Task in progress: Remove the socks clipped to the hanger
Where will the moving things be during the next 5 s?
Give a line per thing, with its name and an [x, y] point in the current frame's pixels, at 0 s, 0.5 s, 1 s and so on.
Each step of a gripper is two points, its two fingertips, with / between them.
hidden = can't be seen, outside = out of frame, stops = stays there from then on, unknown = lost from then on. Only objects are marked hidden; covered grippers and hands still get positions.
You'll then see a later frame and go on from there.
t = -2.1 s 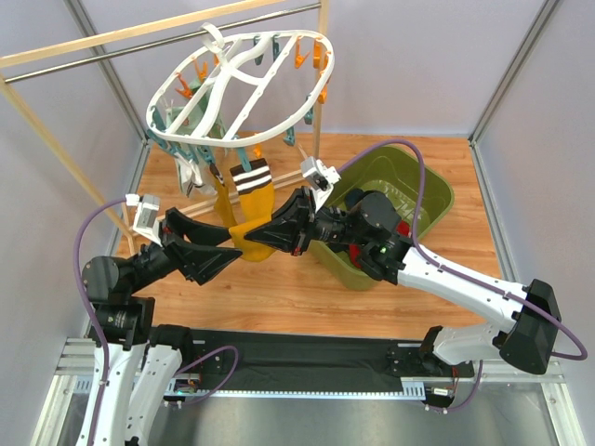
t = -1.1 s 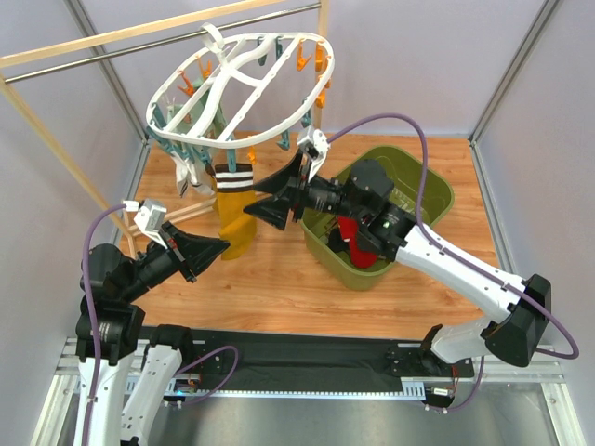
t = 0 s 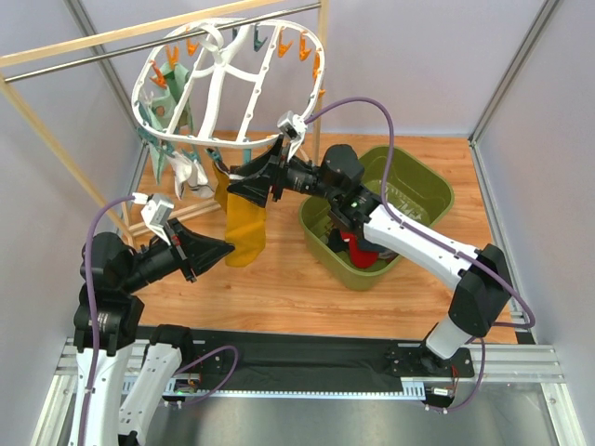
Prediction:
mustard sock with striped cuff: [245, 221] [245, 216] [244, 216] [238, 216] [235, 217] [248, 218] [261, 220] [268, 225] stops
mustard sock with striped cuff: [223, 195] [231, 202] [217, 198] [209, 200] [204, 202] [210, 201] [217, 199] [223, 203] [225, 209] stops
white oval clip hanger: [229, 84] [232, 89] [234, 88] stops
robot's left gripper: [233, 244]/[233, 244] [230, 243]/[230, 243] [231, 244]/[231, 244] [231, 244]/[231, 244] [232, 244]/[232, 244] [237, 242]/[237, 242] [233, 225]/[244, 239] [228, 180]/[237, 200] [224, 160]/[226, 173] [228, 169]/[228, 181] [248, 188]/[245, 195]
robot's right gripper: [228, 185]/[236, 170] [239, 184]/[247, 171] [242, 174]/[253, 156] [233, 171]/[245, 154] [233, 194]/[244, 176] [240, 219]/[239, 207] [246, 218]/[246, 218] [257, 224]/[257, 224] [260, 228]/[260, 228] stops

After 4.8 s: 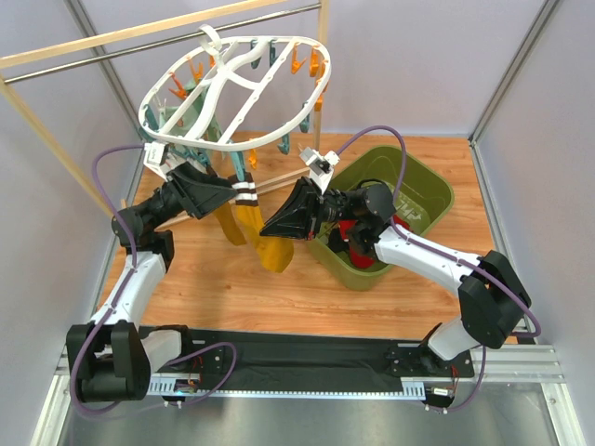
mustard sock with striped cuff: [226, 210] hidden hidden [233, 190] [238, 192] [243, 191] [236, 195] [244, 192] [244, 193] [241, 192] [247, 190]
robot's left gripper: [239, 183]/[236, 190] [246, 175]/[242, 183] [244, 157]/[239, 165] [242, 153]/[237, 159] [242, 153]/[236, 157] [244, 153]/[236, 161] [246, 158]/[241, 163] [249, 156]/[240, 163] [247, 155]/[242, 158] [247, 152]/[244, 153] [249, 147]/[239, 149]

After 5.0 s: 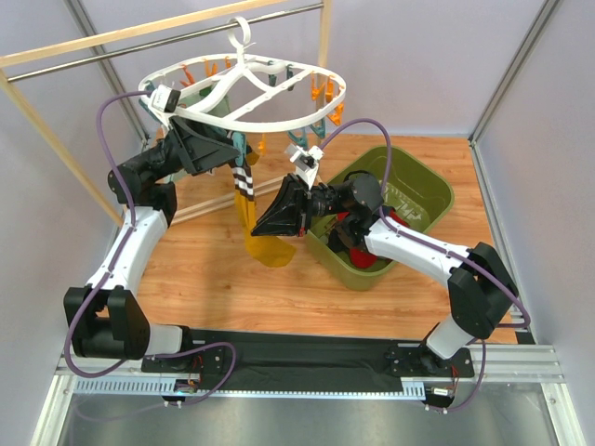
mustard sock with striped cuff: [258, 221] [257, 221] [259, 225] [262, 228] [264, 230] [263, 228] [262, 224] [256, 218] [250, 213] [244, 210] [237, 208]
mustard sock with striped cuff: [247, 190] [242, 189] [235, 195] [224, 207] [219, 213] [221, 209] [223, 204] [220, 202] [216, 202] stops
white oval clip hanger: [242, 92] [228, 99] [225, 99] [239, 94] [246, 92] [244, 92] stops
robot's left gripper: [249, 147]/[238, 149] [244, 146]/[237, 155] [243, 154]/[237, 164] [243, 172]/[244, 179] [230, 160]/[239, 172] [232, 168]/[241, 177] [226, 198]/[239, 211] [234, 219]/[246, 228] [245, 231]/[257, 241] [253, 237]/[253, 237] [244, 236]/[244, 236]
robot's right gripper: [250, 231]/[250, 231] [249, 232]/[249, 232] [249, 235]/[249, 235] [251, 234]/[251, 234] [251, 234]/[251, 233] [254, 235]/[254, 235] [253, 222]/[253, 222] [256, 209]/[256, 209] [246, 211]/[246, 211] [245, 210]/[246, 208] [254, 179]/[262, 175]

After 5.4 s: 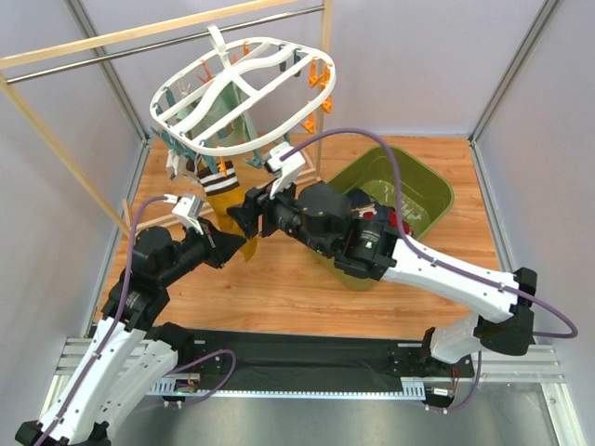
robot's left gripper: [244, 238]/[244, 238] [245, 240]/[245, 240] [246, 242]/[246, 242] [248, 241]/[248, 241] [248, 241]/[250, 242] [231, 233]/[247, 237] [194, 183]/[216, 186] [214, 153]/[234, 155] [209, 152]/[229, 154] [205, 155]/[227, 159] [203, 153]/[223, 157]
robot's right gripper: [229, 208]/[248, 195] [223, 227]/[245, 209] [220, 221]/[243, 203] [229, 212]/[230, 211] [230, 218]/[230, 218] [233, 212]/[233, 212] stops

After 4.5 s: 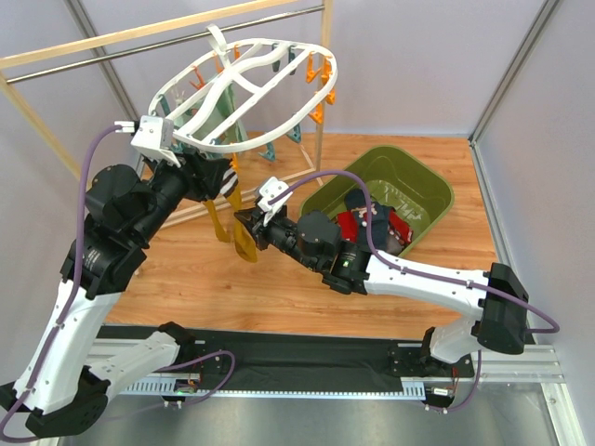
mustard sock with striped cuff: [237, 213] [237, 213] [238, 212] [239, 210] [239, 211] [240, 211] [238, 211] [238, 212] [237, 249] [240, 230] hidden
mustard sock with striped cuff: [214, 205] [222, 206] [216, 208] [225, 205] [223, 206] [224, 205] [221, 204] [220, 204] [213, 198] [215, 192] [213, 189]
robot's left gripper: [205, 155]/[226, 159] [203, 153]/[223, 157] [209, 150]/[228, 154] [214, 148]/[230, 152] [214, 148]/[235, 154] [216, 150]/[237, 153] [224, 150]/[232, 151] [219, 145]/[230, 146] [225, 143]/[225, 143] [214, 146]/[230, 147] [201, 178]/[225, 183]
robot's right gripper: [235, 213]/[235, 213] [235, 214]/[235, 214] [235, 213]/[235, 213] [235, 213]/[235, 213] [235, 213]/[235, 213] [235, 214]/[235, 213] [235, 214]/[235, 214] [234, 215]/[234, 215] [234, 215]/[234, 215] [257, 217]/[257, 217] [382, 179]/[383, 179]

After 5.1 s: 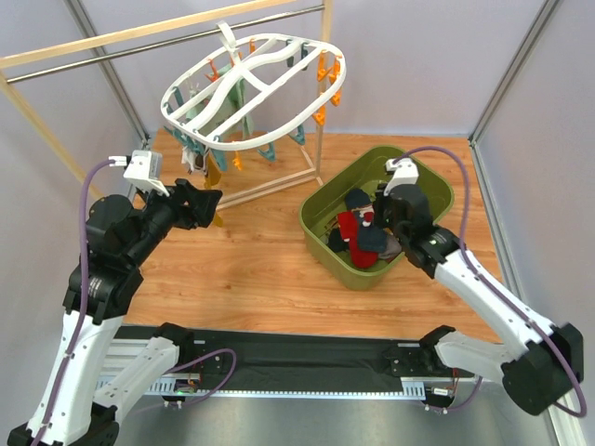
mustard sock with striped cuff: [213, 188] [204, 189] [195, 187] [192, 177] [194, 178] [200, 182] [209, 190] [219, 198] [214, 204] stops
white oval clip hanger: [253, 92] [251, 95] [248, 98] [241, 98] [239, 99] [241, 99] [246, 96] [251, 93] stops
robot's left gripper: [194, 188]/[220, 191] [162, 201]/[186, 191] [163, 184]/[181, 174] [158, 176]/[176, 167] [168, 144]/[186, 143] [206, 151]/[221, 156] [193, 183]/[214, 186] [149, 201]/[178, 199] [171, 162]/[192, 161] [172, 147]/[190, 142] [172, 143]/[190, 138]
robot's right gripper: [373, 204]/[376, 204] [291, 214]/[317, 203] [302, 198]/[302, 198] [277, 215]/[296, 205] [260, 191]/[281, 179] [261, 216]/[284, 200] [220, 235]/[245, 211] [217, 201]/[222, 196] [212, 209]/[213, 209] [212, 214]/[212, 214] [211, 216]/[211, 216]

